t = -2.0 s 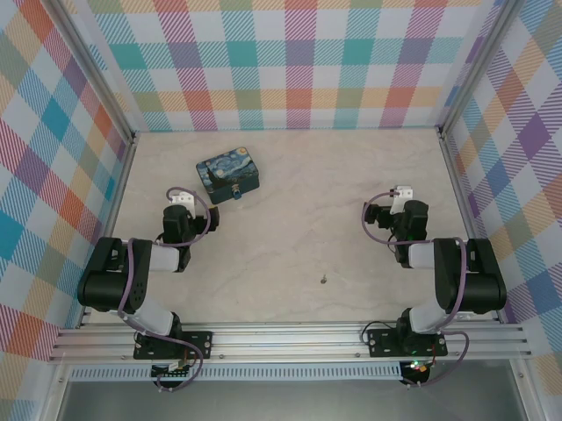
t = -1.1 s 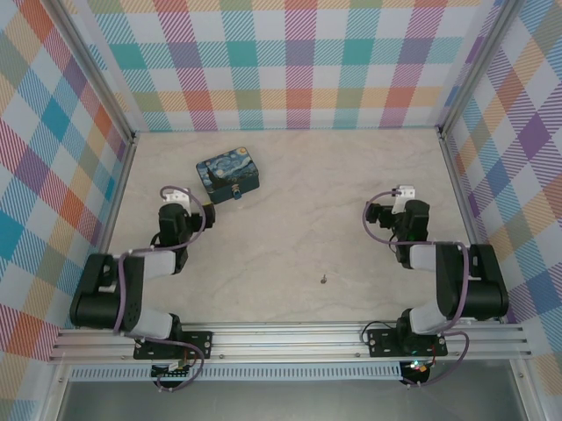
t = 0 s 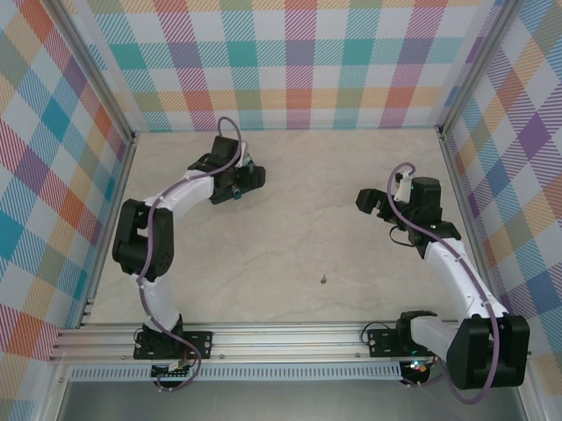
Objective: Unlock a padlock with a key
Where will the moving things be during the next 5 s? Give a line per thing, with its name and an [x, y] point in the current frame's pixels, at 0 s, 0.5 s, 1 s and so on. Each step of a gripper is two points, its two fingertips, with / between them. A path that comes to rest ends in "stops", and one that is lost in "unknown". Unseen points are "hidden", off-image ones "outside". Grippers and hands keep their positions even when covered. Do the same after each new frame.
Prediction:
blue Starry Night tin box: [228, 175] [229, 175] [235, 179] [257, 198] [272, 207] [291, 205] stops
small teal padlock: [237, 195] [239, 193] [240, 200] [247, 219] [261, 227] [280, 225] stops
robot's left gripper: [232, 171]/[260, 174] [241, 163]/[268, 168] [248, 172]/[275, 180] [261, 198]/[290, 206] [280, 208]/[309, 217] [311, 200]/[339, 210] [308, 187]/[337, 199] [250, 207]/[280, 211] [229, 216]/[259, 216] stops
robot's right gripper: [362, 194]/[387, 201] [361, 194]/[387, 201] [361, 196]/[387, 203] [361, 199]/[387, 206] [359, 202]/[385, 210] [359, 205]/[384, 213] [357, 217]/[378, 224] [322, 258]/[342, 262] [314, 268]/[332, 269] [322, 277]/[333, 277] [324, 280]/[333, 280]

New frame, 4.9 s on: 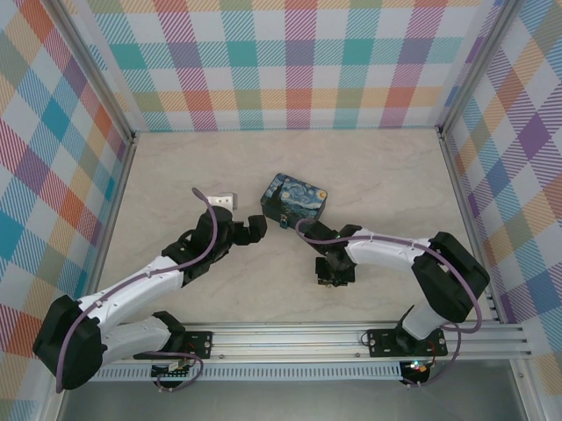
robot's left gripper: [229, 215]/[259, 215] [230, 216]/[260, 215] [231, 216]/[260, 216] [237, 217]/[265, 215] [238, 217]/[266, 215] [237, 217]/[265, 213] [265, 220]/[277, 206] [276, 215]/[284, 204] [278, 220]/[283, 206] [285, 225]/[287, 213] [287, 223]/[288, 217]
robot's right gripper: [325, 279]/[333, 279] [324, 282]/[330, 282] [326, 280]/[329, 280] [325, 273]/[331, 273] [319, 282]/[326, 281] [321, 264]/[321, 264] [296, 226]/[296, 225] [285, 230]/[285, 230] [288, 226]/[288, 225] [283, 225]/[283, 225] [282, 225]/[282, 225]

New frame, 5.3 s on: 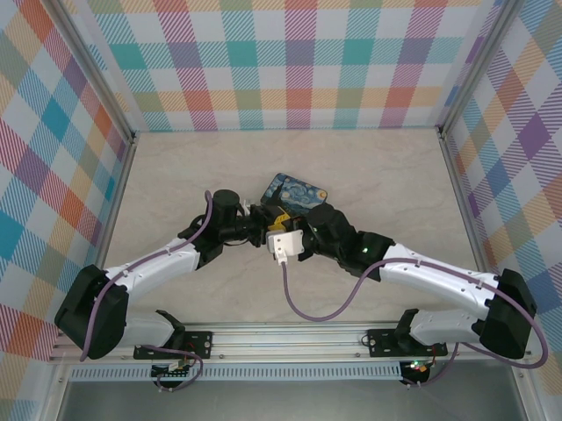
small metal key: hidden hidden hidden hidden hidden [285, 200] [283, 196] [282, 196] [283, 197] [286, 203] [295, 215]
robot's left gripper: [287, 223]/[289, 214] [288, 219]/[289, 215] [288, 217]/[288, 217] [277, 201]/[277, 201] [278, 184]/[278, 184] [282, 180]/[282, 180] [283, 180]/[283, 180] [283, 180]/[283, 180] [283, 180]/[283, 180] [277, 180]/[282, 181] [249, 196]/[269, 194]
robot's right gripper: [281, 224]/[281, 223] [281, 223]/[281, 222] [286, 225]/[286, 224] [294, 227]/[298, 214] [296, 212]/[305, 204] [285, 201]/[288, 197] [285, 197]/[286, 195] [284, 195]/[285, 194] [284, 194]/[285, 194] [288, 198]/[288, 198] [301, 217]/[302, 217]

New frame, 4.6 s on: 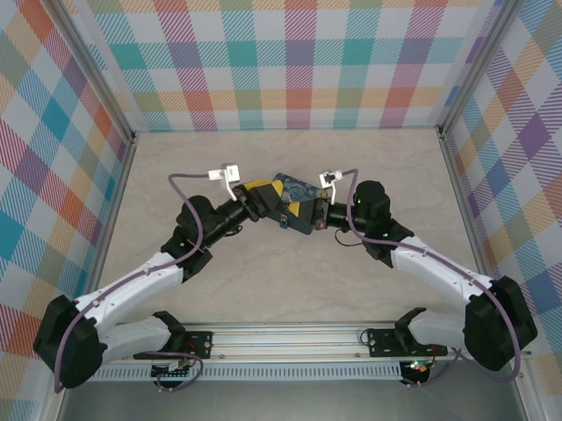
small metal key: [286, 204] [297, 218] [297, 203] [298, 199] [298, 199] [298, 199] [299, 199] [301, 197] [309, 209] [312, 221] [308, 227]
robot's left gripper: [266, 178]/[278, 180] [252, 208]/[273, 205] [266, 220]/[283, 221] [270, 218]/[287, 223] [271, 217]/[287, 223] [276, 216]/[291, 222] [285, 217]/[290, 219] [286, 219]/[290, 221] [286, 221]/[290, 222] [291, 229]/[294, 228] [296, 228]/[299, 226]
robot's right gripper: [292, 203]/[292, 203] [303, 216]/[303, 216] [301, 203]/[301, 203] [302, 200]/[302, 200] [302, 200]/[302, 200] [302, 200]/[302, 200] [303, 200]/[303, 200] [304, 200]/[304, 200] [313, 202]/[313, 202] [315, 236]/[315, 236] [308, 247]/[309, 247]

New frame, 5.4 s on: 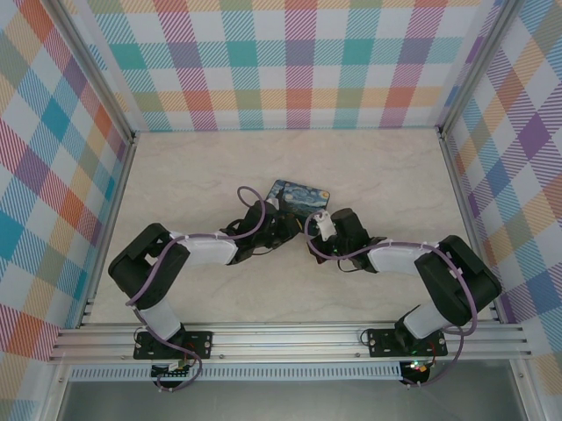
robot's right gripper: [308, 241]/[308, 241] [306, 237]/[307, 237] [306, 234]/[307, 233] [306, 234]/[306, 233] [305, 234]/[306, 233] [305, 230]/[306, 229] [307, 227]/[307, 227] [306, 227]/[307, 226] [307, 225]/[308, 224] [308, 223]/[308, 223] [303, 220]/[304, 220]

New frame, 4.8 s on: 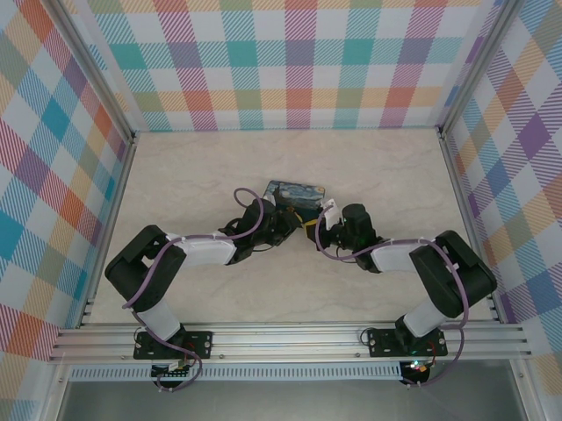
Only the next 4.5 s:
small teal padlock: [295, 212] [294, 211] [299, 221] [298, 235] stops
small metal key: [302, 224] [301, 221] [304, 229] [303, 238] stops
robot's left gripper: [298, 221]/[300, 219] [298, 217]/[300, 215] [298, 229]/[304, 223] [279, 231]/[291, 218] [283, 238]/[291, 228] [290, 243]/[297, 233] [294, 239]/[299, 232] [295, 237]/[296, 234] stops
robot's right gripper: [305, 222]/[306, 222] [303, 218]/[304, 217] [305, 229]/[305, 229] [305, 238]/[305, 238] [302, 239]/[303, 239] [300, 241]/[301, 241] [299, 240]/[300, 240] [300, 240]/[301, 241] [299, 240]/[305, 243] [308, 235]/[325, 238]

